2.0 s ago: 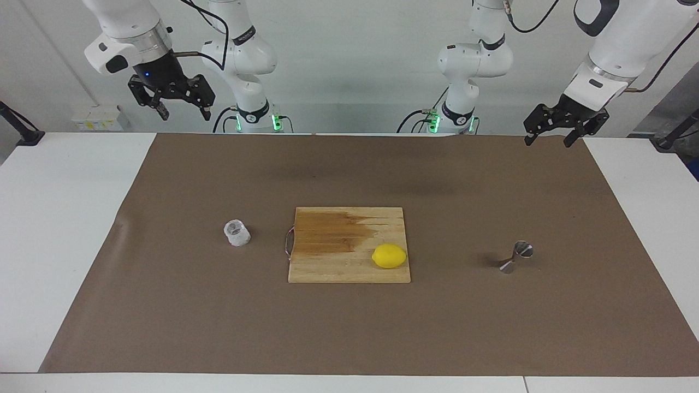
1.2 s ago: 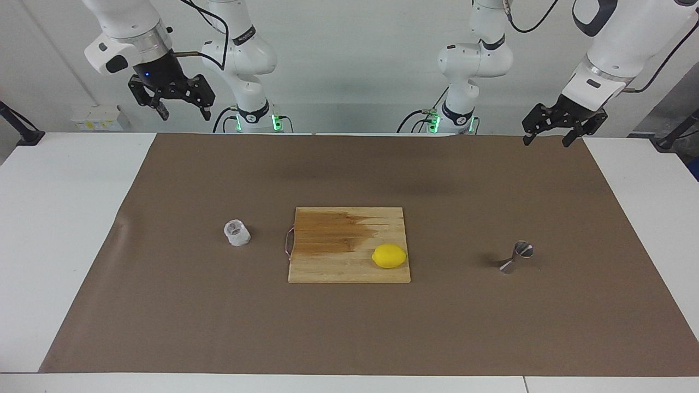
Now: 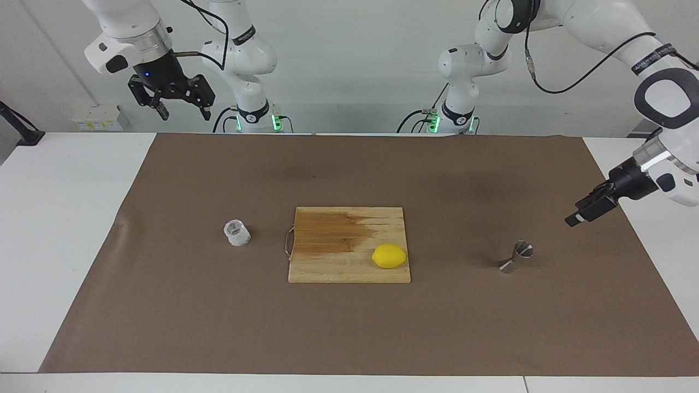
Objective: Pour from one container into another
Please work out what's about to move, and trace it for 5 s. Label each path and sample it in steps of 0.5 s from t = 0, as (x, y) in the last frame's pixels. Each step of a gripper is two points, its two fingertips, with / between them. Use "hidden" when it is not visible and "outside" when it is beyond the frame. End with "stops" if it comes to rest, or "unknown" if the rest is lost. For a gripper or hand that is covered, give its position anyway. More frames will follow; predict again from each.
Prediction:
metal jigger: (516, 257) (516, 257) (516, 257) (516, 257) (516, 257) (516, 257) (517, 257) (509, 248) (452, 226) (390, 220) (365, 220)
robot's left gripper: (571, 222)/(580, 208) (581, 267)/(571, 242) (560, 278)/(544, 251) (537, 271)/(519, 244) (526, 271)/(506, 245) (522, 272)/(504, 248) (518, 268)/(512, 261) (516, 259)/(510, 252) (453, 237)/(448, 230) (390, 228)/(384, 222) (366, 230)/(361, 224)

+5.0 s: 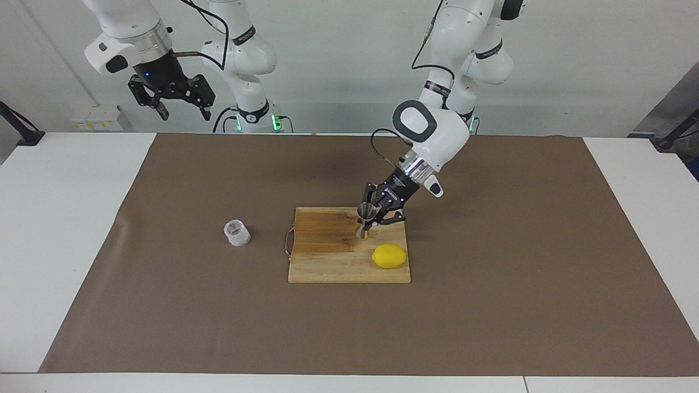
metal jigger: (364, 221) (353, 229) stops
robot's left gripper: (365, 231)/(360, 225) (354, 239)/(349, 233) (351, 240)/(346, 234) (354, 242)/(340, 227) (359, 244)/(340, 222) (368, 239)/(350, 218) (383, 236)/(364, 215) (404, 235)/(398, 213) (457, 230)/(453, 206) (489, 220)/(492, 200) (501, 198)/(528, 188)
robot's right gripper: (168, 117)/(207, 117) (168, 117)/(207, 117) (168, 116)/(207, 117) (171, 115)/(210, 115) (172, 116)/(211, 114) (165, 128)/(204, 114) (158, 152)/(188, 129) (176, 179)/(195, 151) (196, 215)/(207, 186) (216, 230)/(224, 202) (223, 241)/(232, 215)

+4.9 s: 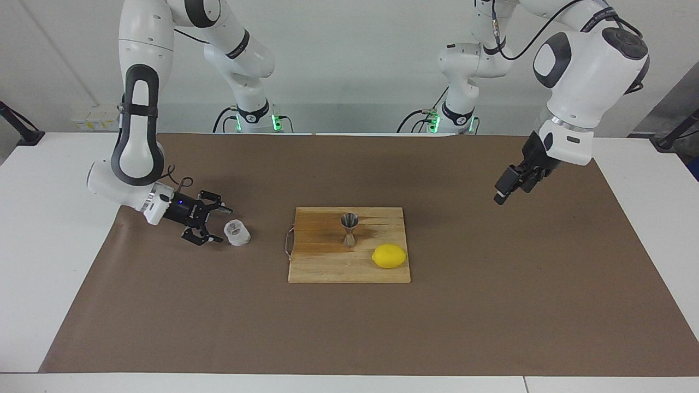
small clear cup: (237, 233) (237, 233) (237, 233) (243, 233) (253, 233) (276, 225) (298, 218) (315, 213) (329, 211) (334, 210) (336, 210)
robot's left gripper: (501, 202)/(525, 190) (519, 167)/(555, 163) (517, 159)/(553, 155) (528, 149)/(565, 148) (539, 145)/(577, 145) stops
robot's right gripper: (223, 240)/(231, 214) (235, 245)/(243, 219) (239, 245)/(246, 222) (247, 243)/(251, 229) (257, 244)/(261, 230) (280, 237)/(285, 221) (304, 231)/(308, 215) (318, 228)/(322, 212) (330, 226)/(333, 211) stops

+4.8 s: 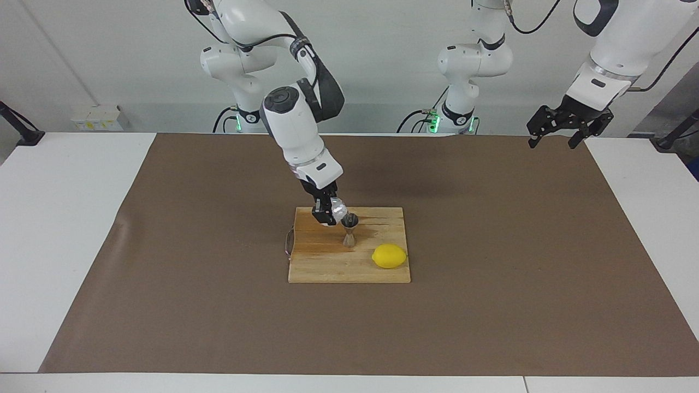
small clear cup: (336, 210) (335, 211) (333, 212) (330, 213) (323, 215) (298, 221) (261, 220) (240, 218) (240, 227) stops
robot's right gripper: (333, 224)/(336, 210) (333, 225)/(336, 211) (331, 226)/(333, 213) (329, 228)/(332, 214) (323, 229)/(327, 215) (299, 237)/(305, 221) (260, 233)/(266, 217) (245, 230)/(249, 216) (245, 237)/(249, 224) (237, 243)/(244, 219) (232, 228)/(243, 202)

